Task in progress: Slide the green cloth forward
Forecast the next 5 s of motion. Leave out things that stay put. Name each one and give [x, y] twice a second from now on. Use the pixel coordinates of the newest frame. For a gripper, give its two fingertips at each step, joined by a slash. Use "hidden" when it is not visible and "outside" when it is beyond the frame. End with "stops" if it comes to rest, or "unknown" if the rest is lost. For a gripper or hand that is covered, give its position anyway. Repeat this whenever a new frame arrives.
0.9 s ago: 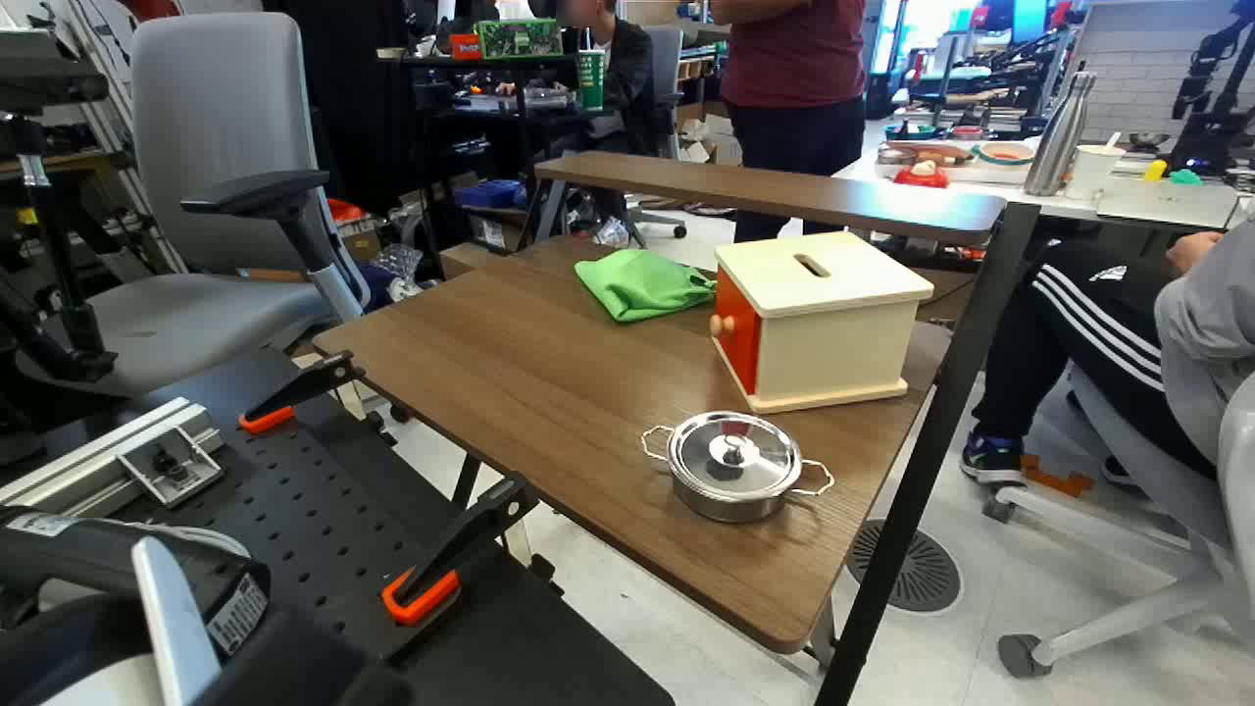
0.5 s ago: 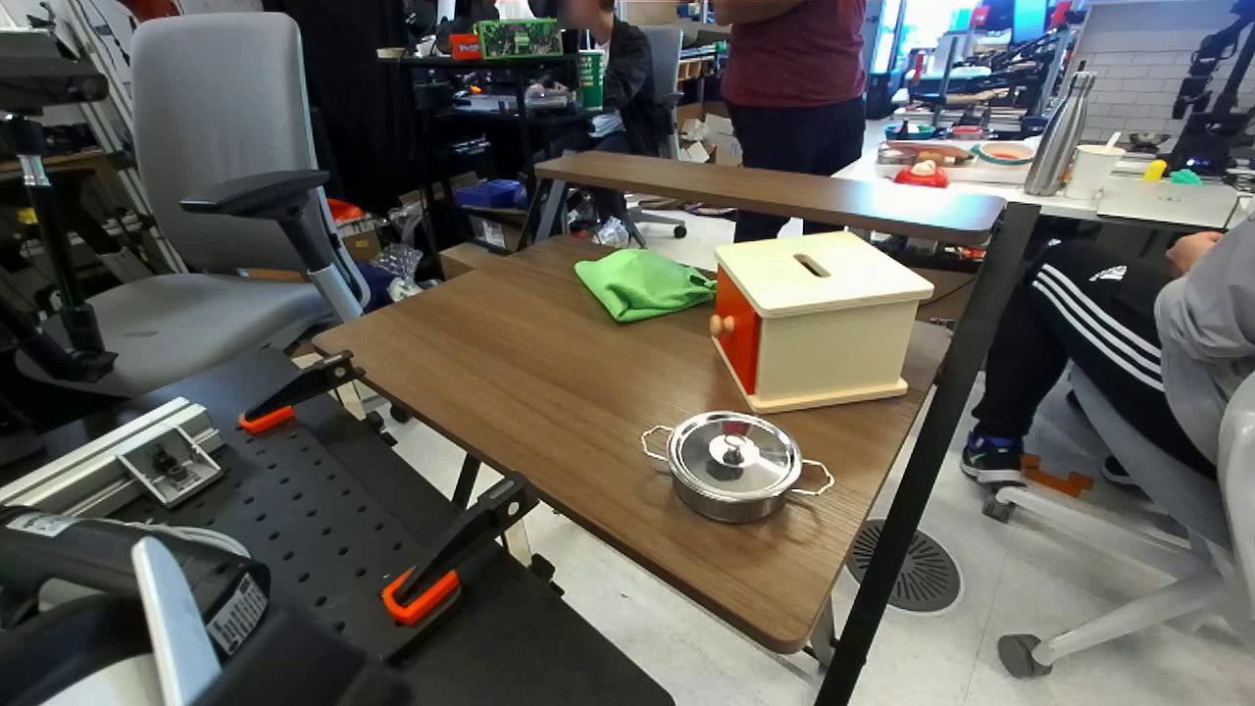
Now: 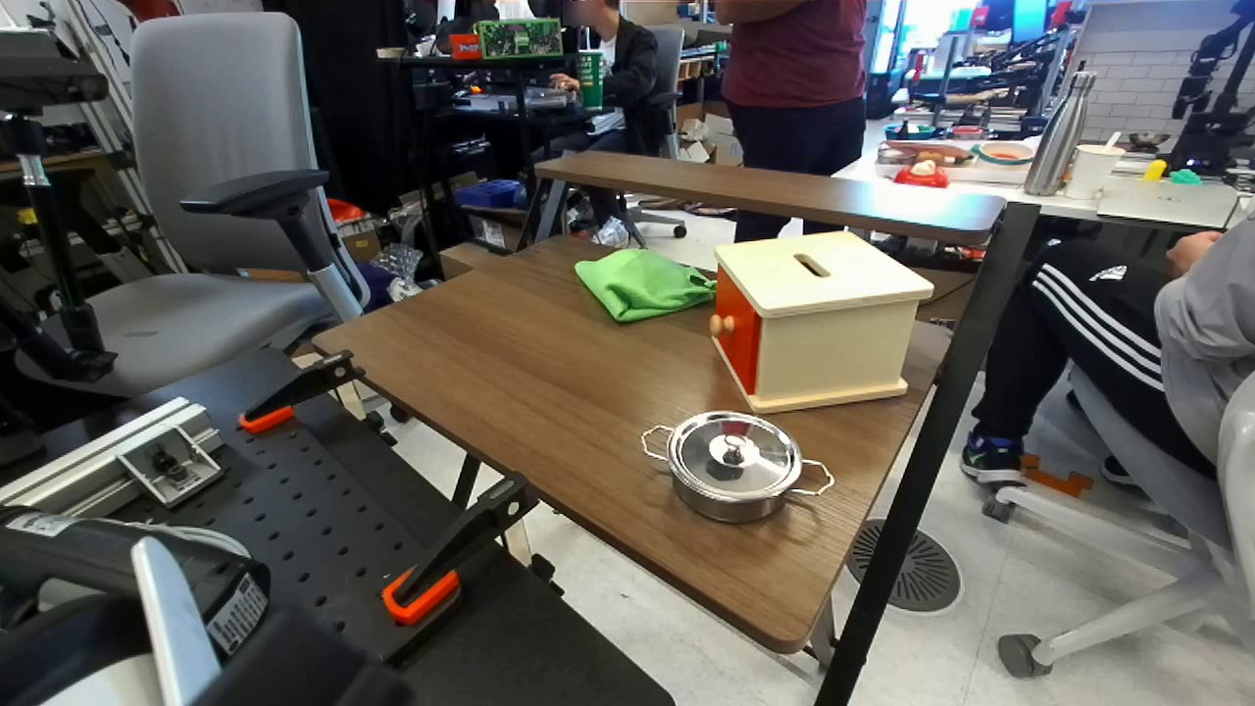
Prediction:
gripper: outside outside [498, 56]/[461, 40] [565, 111]/[527, 91] [566, 117]/[527, 98] [553, 175]/[513, 158] [579, 218]/[536, 201] [608, 235]/[563, 222] [630, 246]/[585, 233] [638, 271]/[593, 258] [636, 297]/[590, 283]

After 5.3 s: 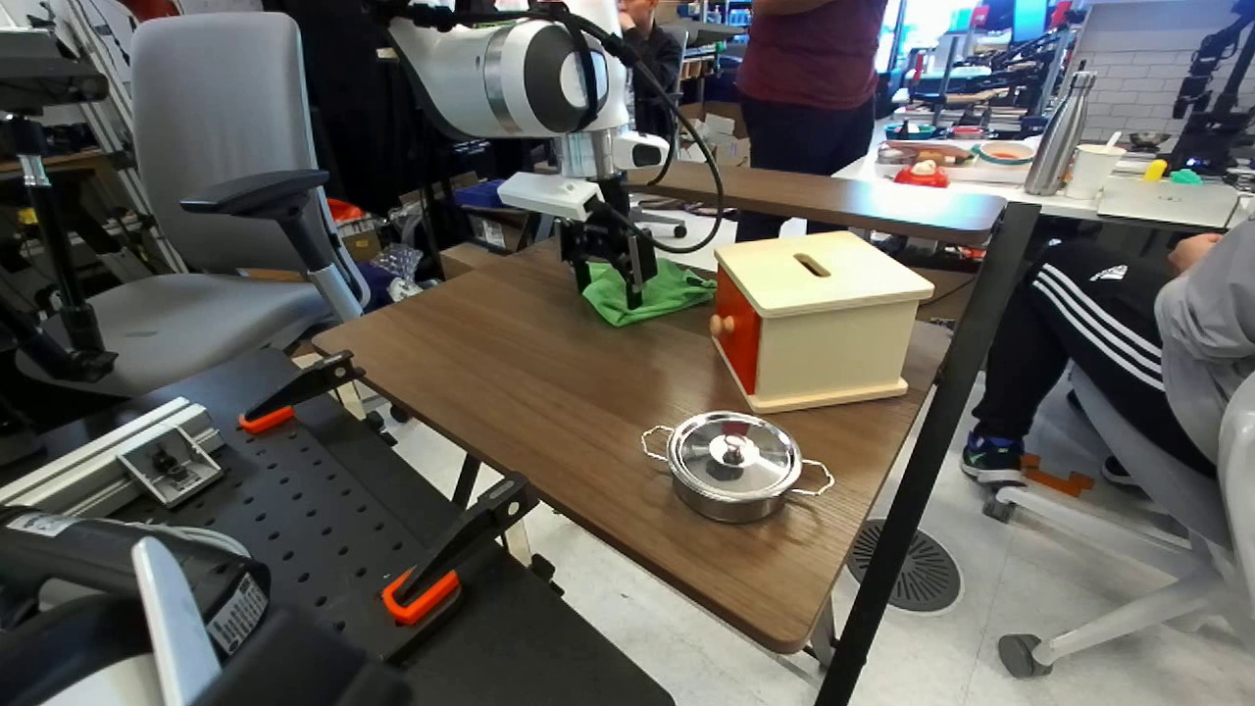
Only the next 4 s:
green cloth: [645, 290] [617, 294] [589, 297] [561, 301] [529, 309] [498, 318] [471, 325] stops
gripper: [634, 307]/[588, 293] [625, 312]/[579, 298] [587, 332]/[541, 317] [554, 338]/[508, 324] [513, 350]/[464, 336] [482, 361]/[430, 348] [463, 367]/[409, 356] [463, 358]/[409, 347] [463, 289]/[409, 281]

